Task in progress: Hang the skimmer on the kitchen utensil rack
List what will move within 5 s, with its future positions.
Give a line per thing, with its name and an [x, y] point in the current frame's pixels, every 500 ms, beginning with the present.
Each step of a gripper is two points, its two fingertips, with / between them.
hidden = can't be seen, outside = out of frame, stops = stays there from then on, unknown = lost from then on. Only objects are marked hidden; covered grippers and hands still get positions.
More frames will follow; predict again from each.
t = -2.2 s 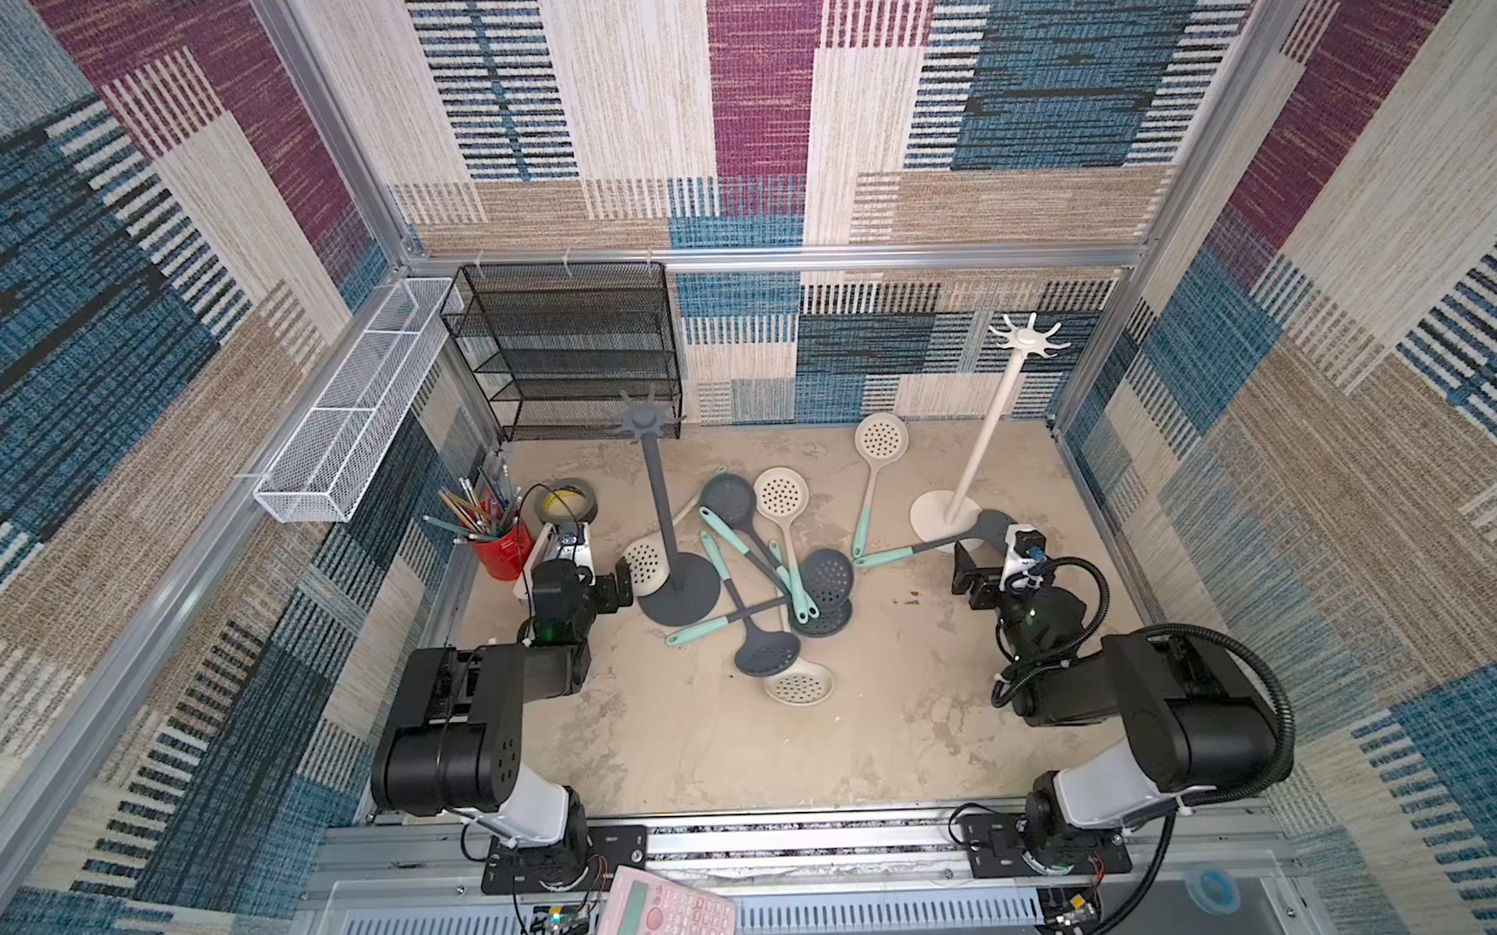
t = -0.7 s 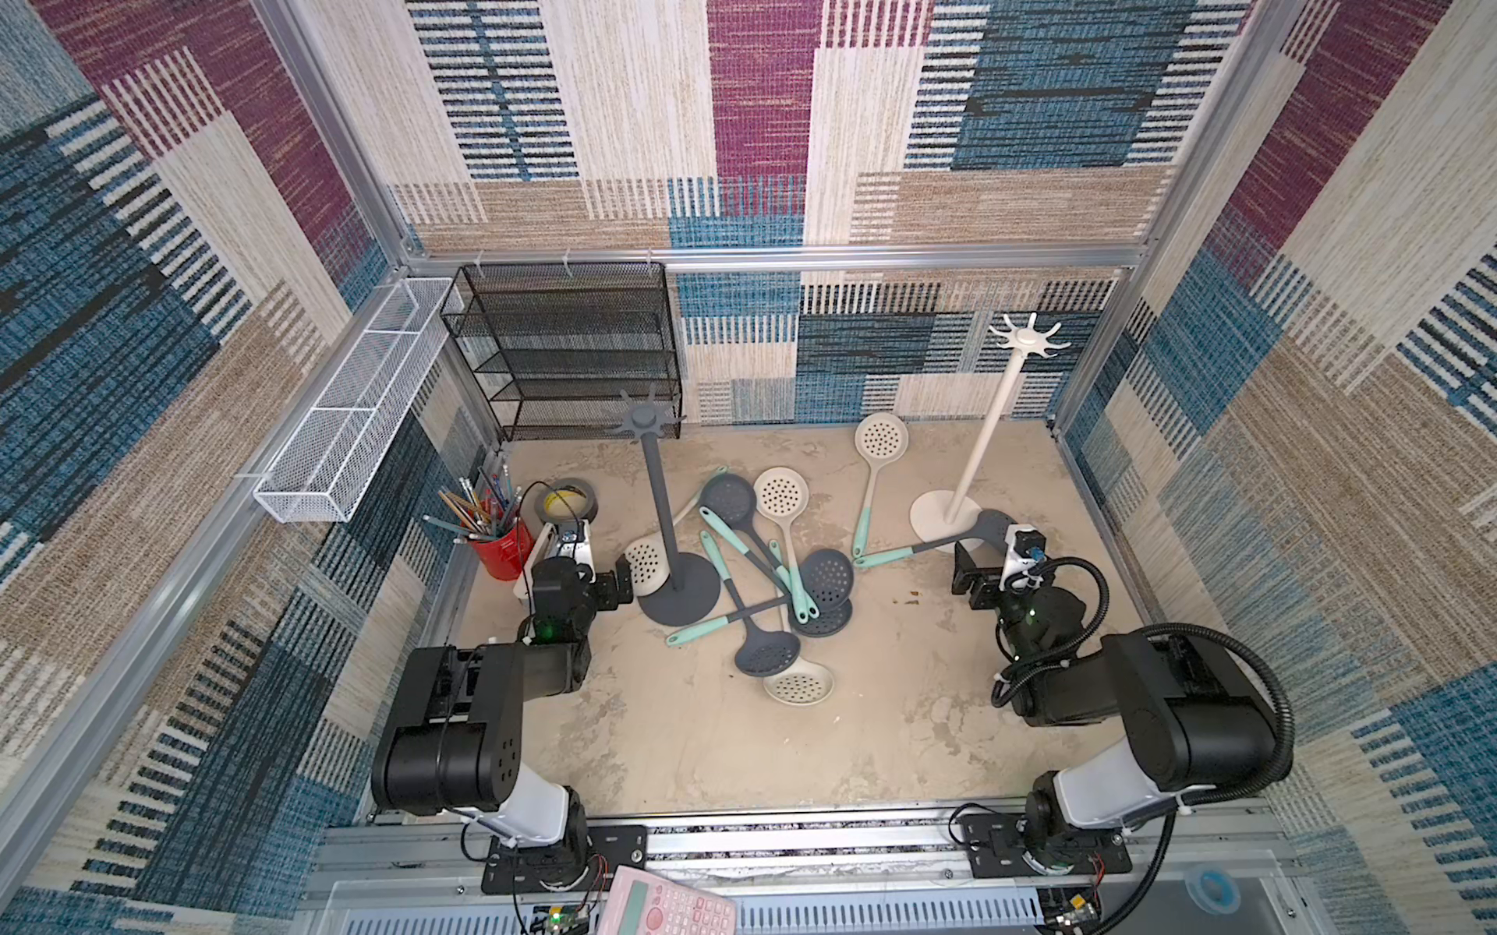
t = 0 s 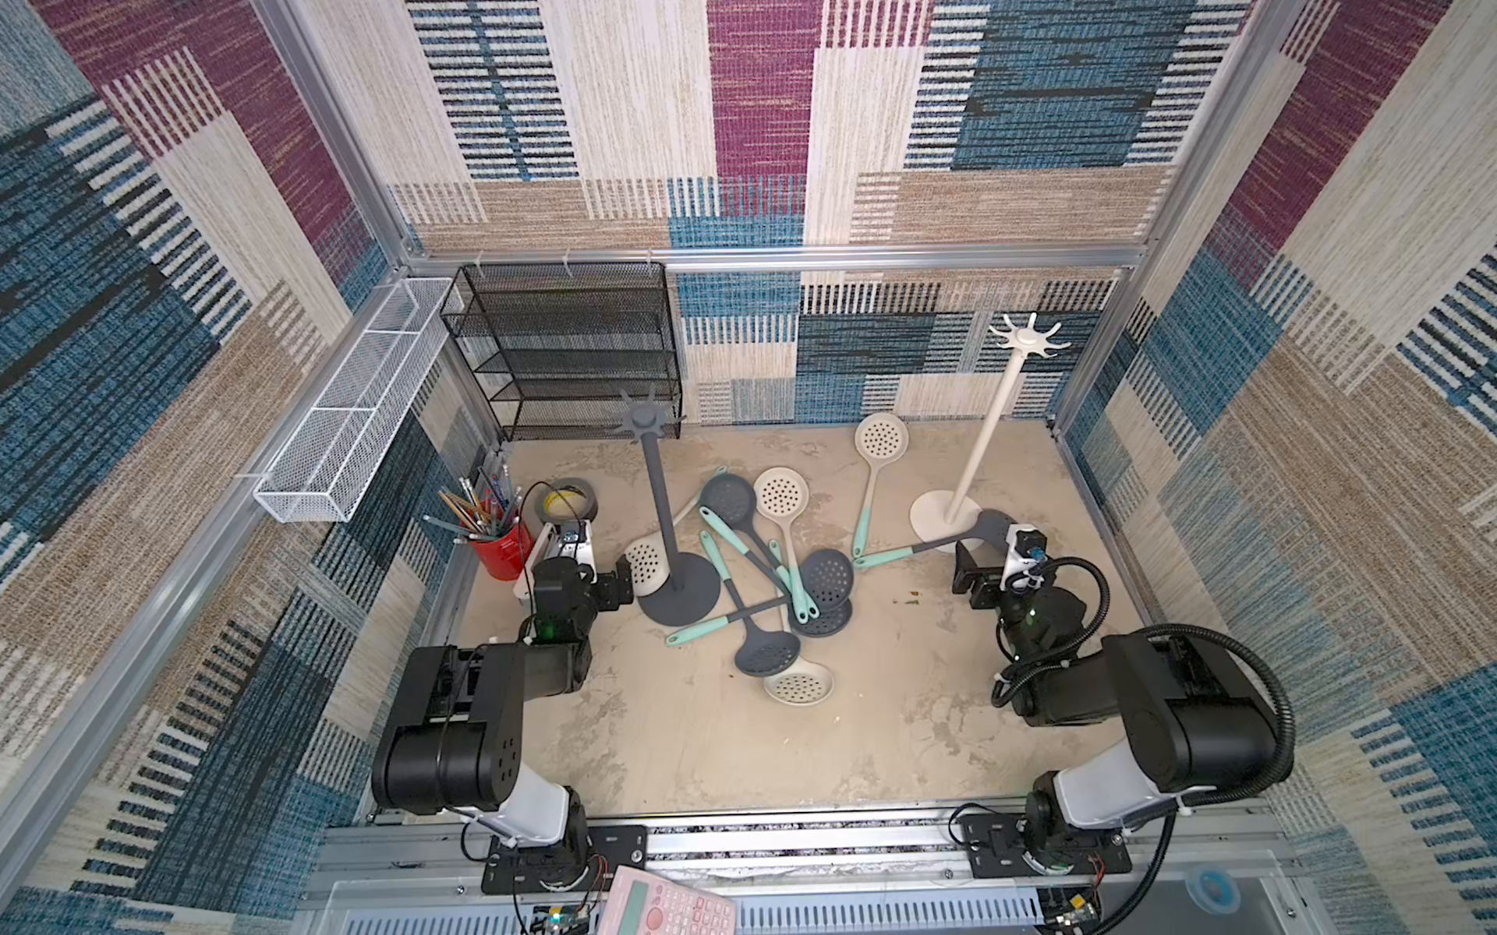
robot's left gripper: [568, 561]/[624, 559] [562, 552]/[618, 550] [559, 539]/[617, 535] [565, 556]/[621, 546] [608, 594]/[659, 586] [661, 617]/[709, 621] [675, 625]/[722, 634] [656, 626]/[705, 630] [657, 626]/[705, 629] [663, 626]/[711, 629] [673, 622]/[717, 627]
robot's right gripper: [961, 543]/[1020, 542] [970, 536]/[1030, 538] [988, 527]/[1049, 537] [991, 507]/[1047, 528] [913, 526]/[963, 536] [901, 532]/[942, 540] [832, 533]/[863, 528] [776, 549]/[799, 542] [774, 539]/[792, 534] [779, 539]/[792, 537] [780, 502]/[785, 502]

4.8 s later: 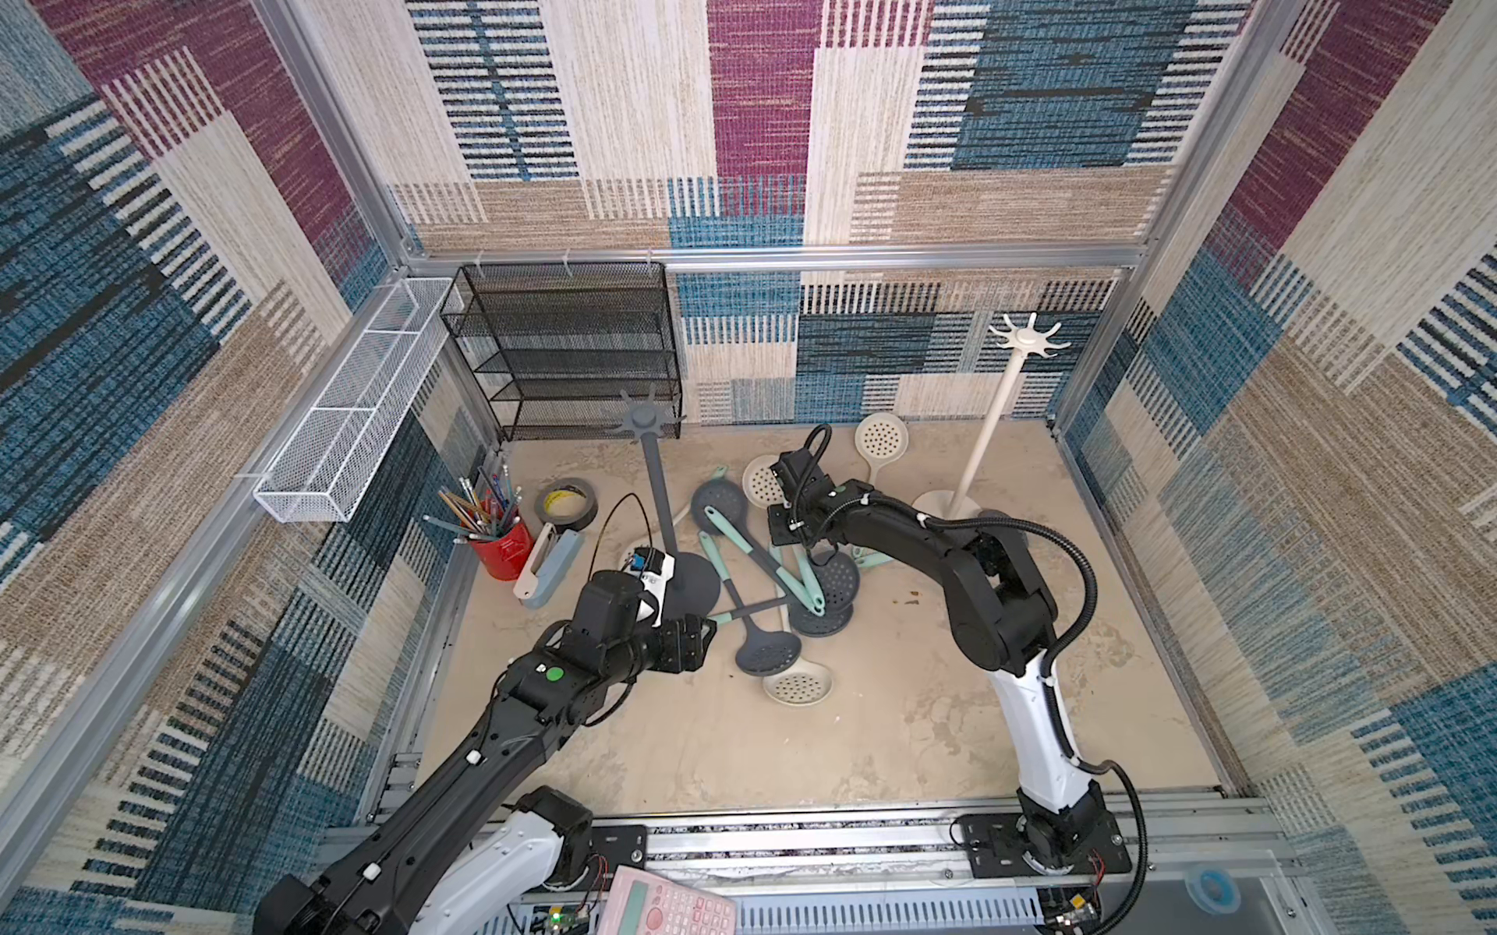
cream skimmer with mint handle: [784, 524] [798, 498] [809, 510] [828, 517] [840, 518] [851, 521] [859, 531] [862, 549] [859, 557] [849, 559] [842, 559]
robot's left gripper: [670, 623]/[715, 627] [687, 625]/[728, 630] [741, 618]/[772, 620] [792, 595]/[815, 597] [817, 588]/[823, 588] [818, 580]/[824, 581] [791, 605]/[797, 607] [767, 621]/[773, 624] [751, 620]/[757, 625] [735, 616]/[741, 622] [725, 614]/[731, 621]
robot's right gripper: [782, 525]/[787, 524] [790, 497]/[795, 497] [798, 505]/[802, 508] [816, 507]/[819, 511] [831, 501]/[834, 505] [828, 500]/[847, 520] [837, 537]/[871, 530] [825, 552]/[851, 514] [828, 559]/[842, 517] [821, 584]/[825, 543] [809, 580]/[809, 548]

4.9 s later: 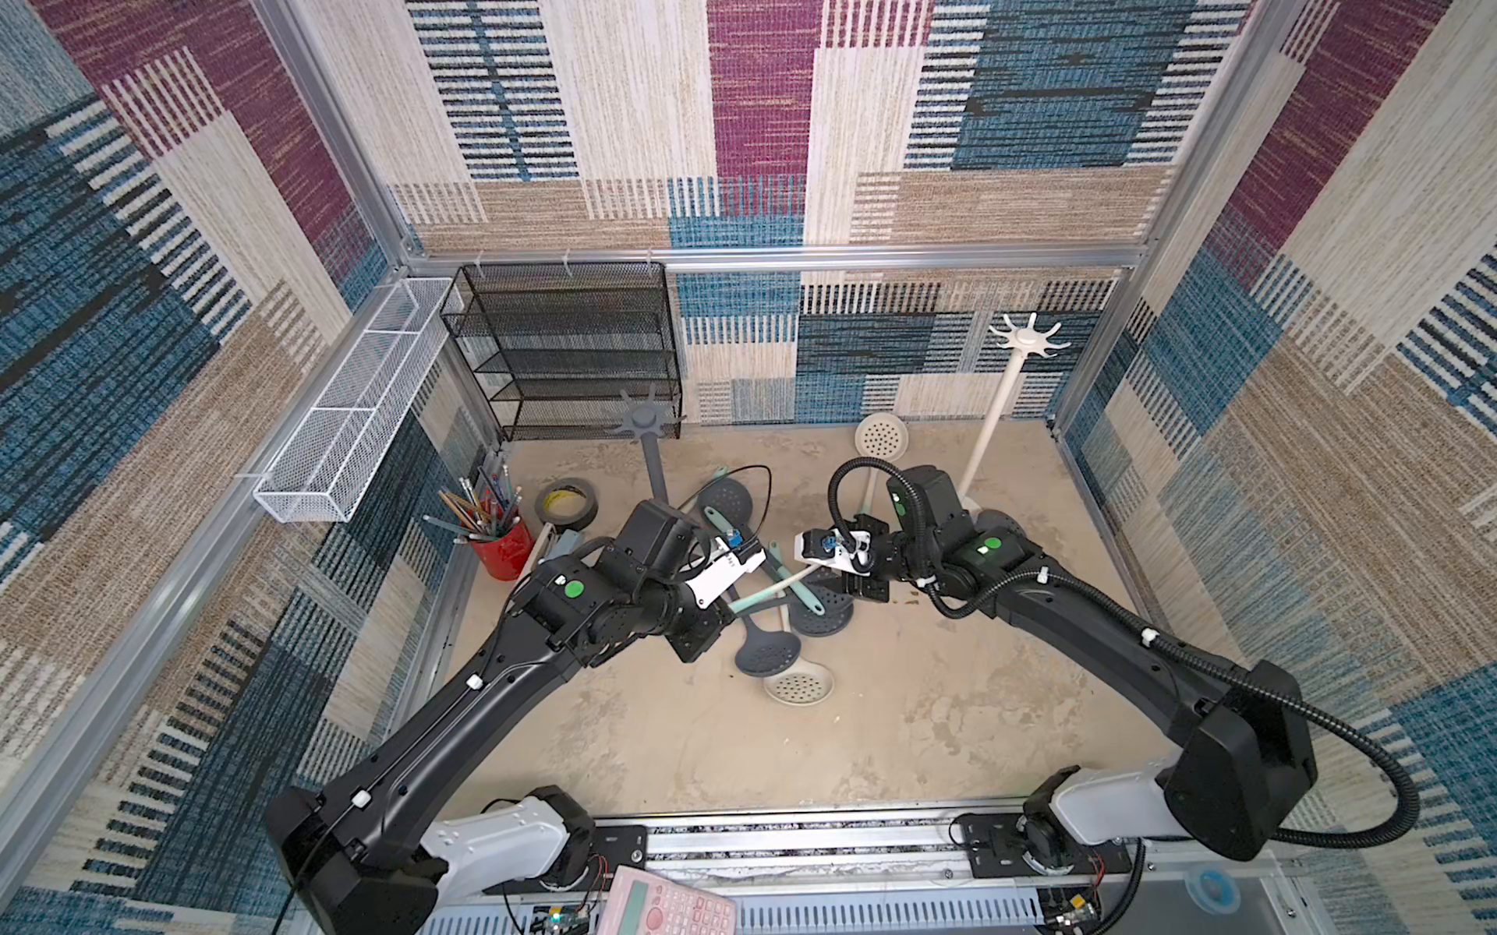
cream skimmer with mint handle: [842, 559] [842, 560] [841, 561] [837, 561] [833, 561] [860, 508] [887, 455] [915, 402] [931, 408] [941, 415] [942, 418]
robot's left gripper: [727, 613]/[732, 619] [725, 615]/[730, 622] [725, 610]/[731, 617] [720, 563]/[745, 590] [738, 563]/[770, 590] [752, 575]/[780, 604] [756, 580]/[784, 607] [763, 578]/[790, 604] stops
robot's right gripper: [810, 581]/[811, 546] [802, 580]/[802, 555] [796, 584]/[795, 571] [802, 587]/[802, 583] [829, 558]/[831, 555] [865, 453]/[869, 451] [901, 417]/[905, 418] [909, 409]/[913, 410] [923, 418]/[927, 419] [929, 424]/[933, 425] [929, 428]/[932, 430]

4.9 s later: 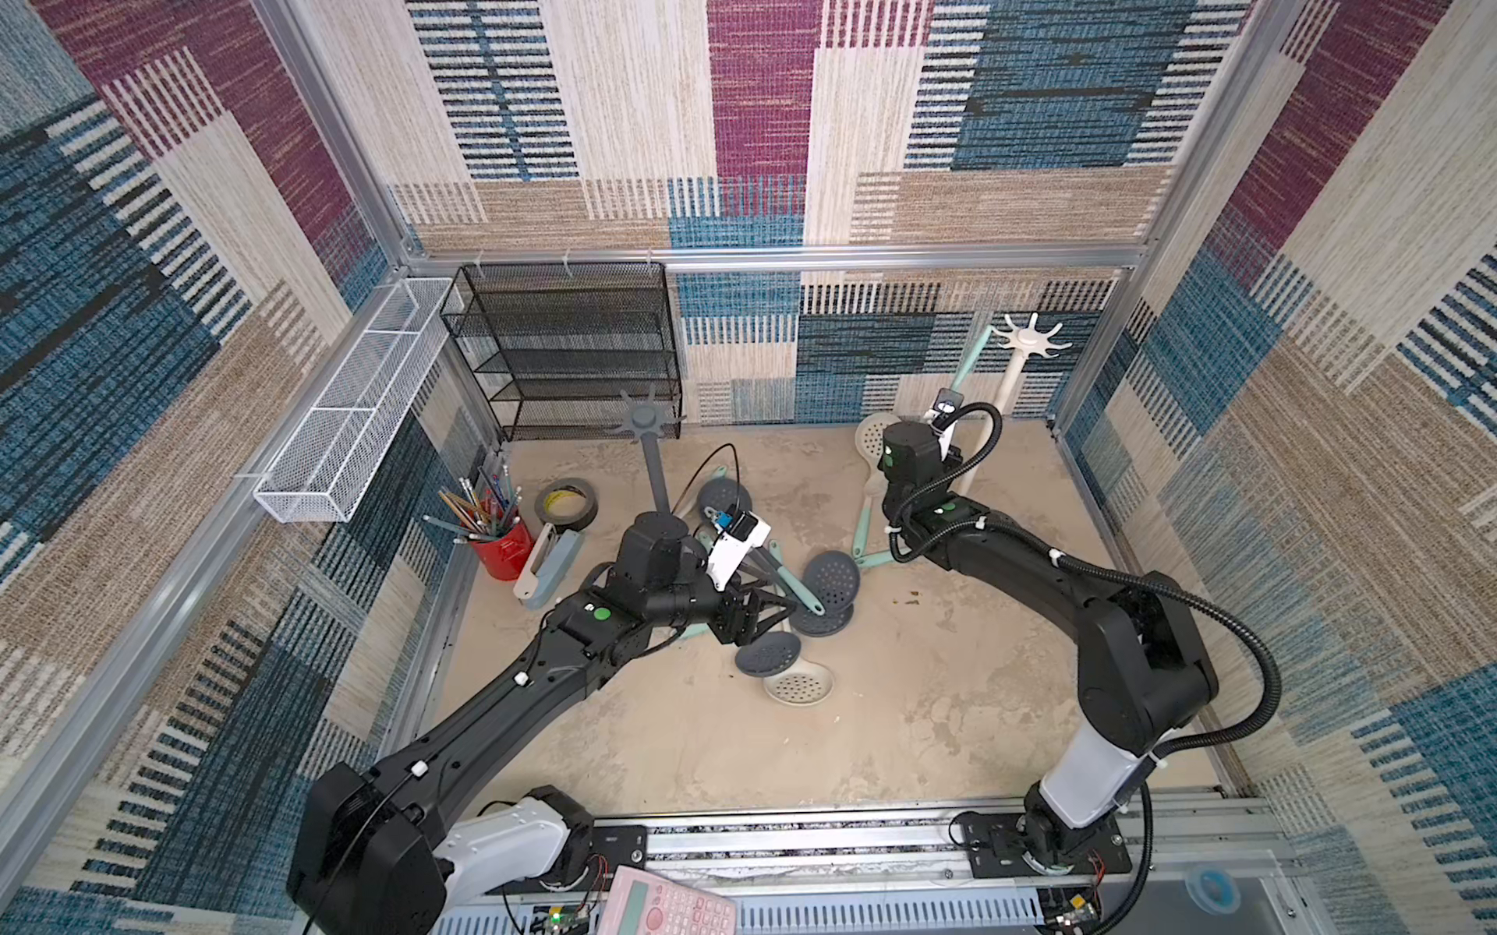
robot's right gripper: [929, 429]/[933, 430] [929, 420]/[933, 422] [923, 424]/[926, 425] [925, 420]/[929, 421] [926, 423]/[929, 425] [924, 426]/[928, 427] [924, 428]/[927, 429] [926, 420]/[934, 423] [922, 413]/[953, 423] [922, 436]/[963, 445] [862, 482]/[896, 477]

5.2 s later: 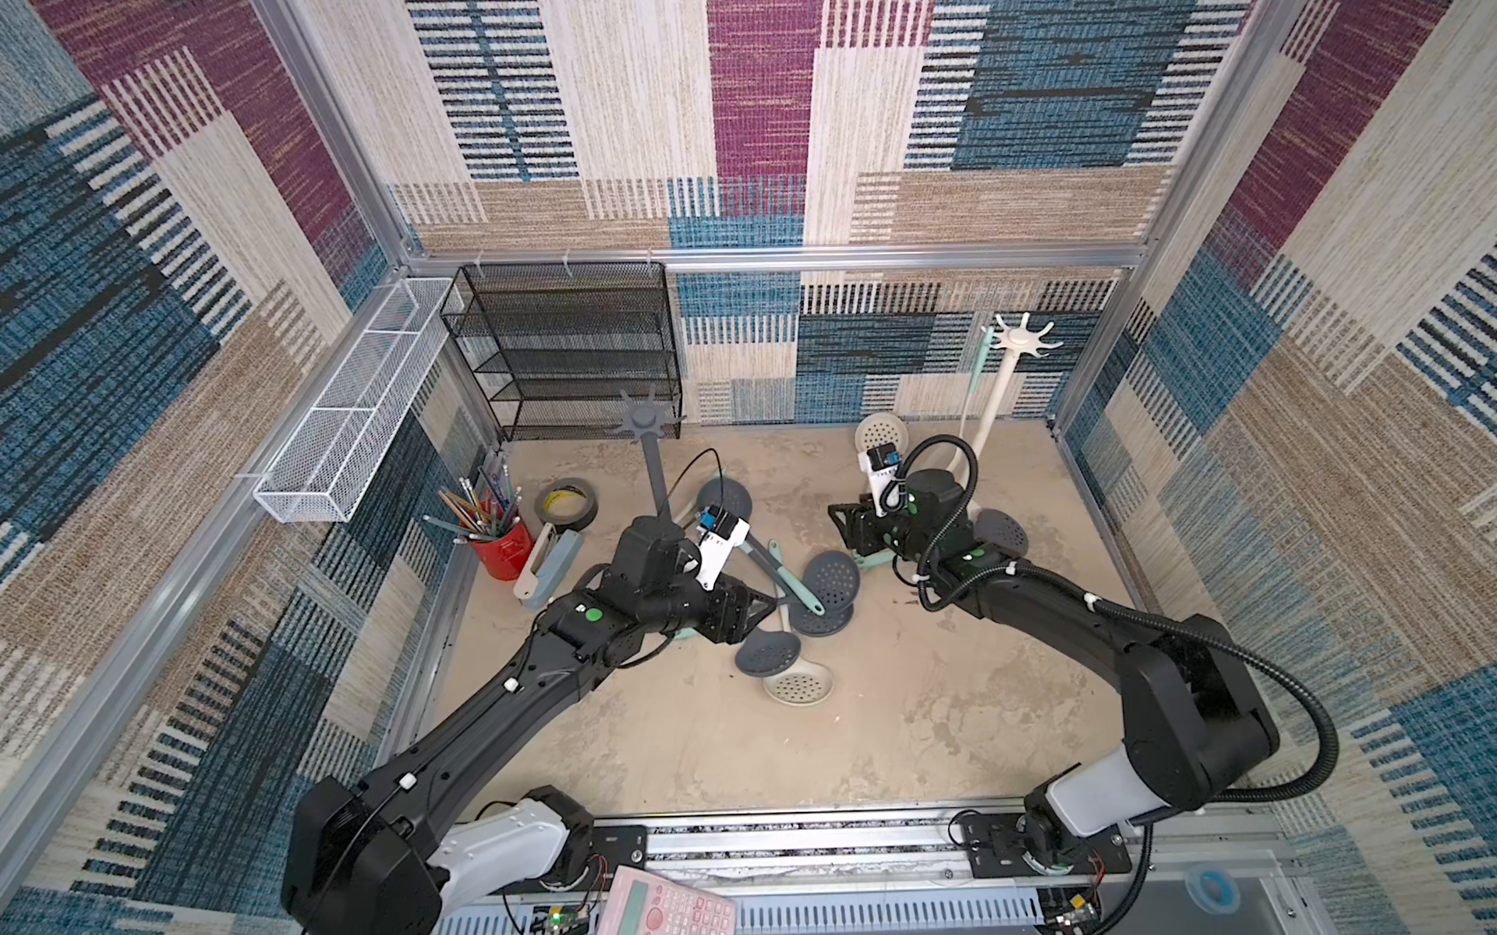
dark gray skimmer with mint handle: [758, 540] [758, 540] [758, 540] [759, 540] [764, 531] [773, 511] [790, 498] [809, 487] [828, 476] [832, 470] [835, 466]
robot's left gripper: [743, 588]/[775, 605] [709, 625]/[744, 634] [692, 628]/[728, 633] [686, 626]/[722, 630] [686, 625]/[722, 628] [688, 622]/[723, 626] [697, 624]/[730, 626] [747, 622]/[774, 624] [769, 595]/[793, 600] [795, 567]/[815, 571] [809, 554]/[826, 557]
robot's right gripper: [829, 510]/[858, 499] [789, 541]/[808, 529] [776, 558]/[790, 547] [772, 563]/[783, 552] [772, 556]/[778, 552] [782, 528]/[788, 524] [804, 527]/[810, 523] [819, 529]/[826, 529] [815, 504]/[820, 507] [819, 493]/[823, 497] [818, 490]/[823, 494]

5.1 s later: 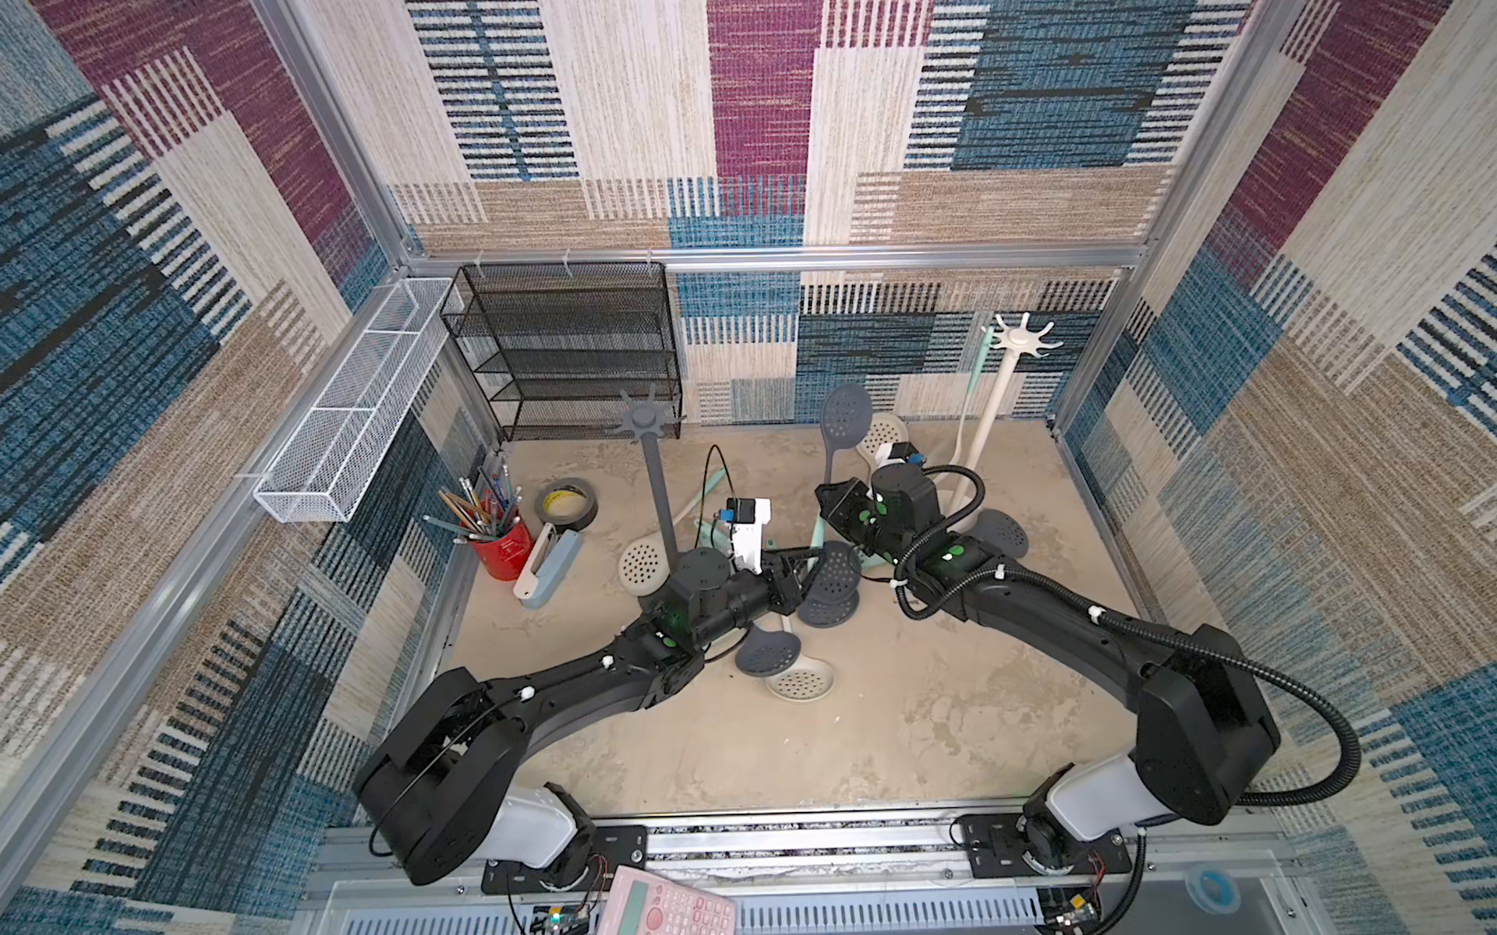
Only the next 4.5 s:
dark gray skimmer with mint handle: [835, 465] [856, 453] [849, 479] [834, 529] [830, 563] [834, 576] [835, 580] [844, 591] [869, 578] [919, 528]
robot's left gripper: [812, 552]/[827, 554] [816, 546]/[820, 546] [788, 554]/[793, 555] [755, 583]/[760, 584] [749, 611]/[755, 612] [745, 618]/[750, 619] [747, 616]/[752, 618] [748, 616]/[753, 617] [744, 597]/[770, 605] [745, 589]/[775, 601]
robot's right gripper: [818, 489]/[823, 493] [825, 484]/[834, 491] [841, 504]/[873, 501] [829, 551]/[852, 516] [819, 570]/[828, 533] [812, 587]/[816, 553] [817, 596]/[821, 562] [808, 591]/[810, 571] [828, 582]/[830, 576] [905, 514]/[911, 510]

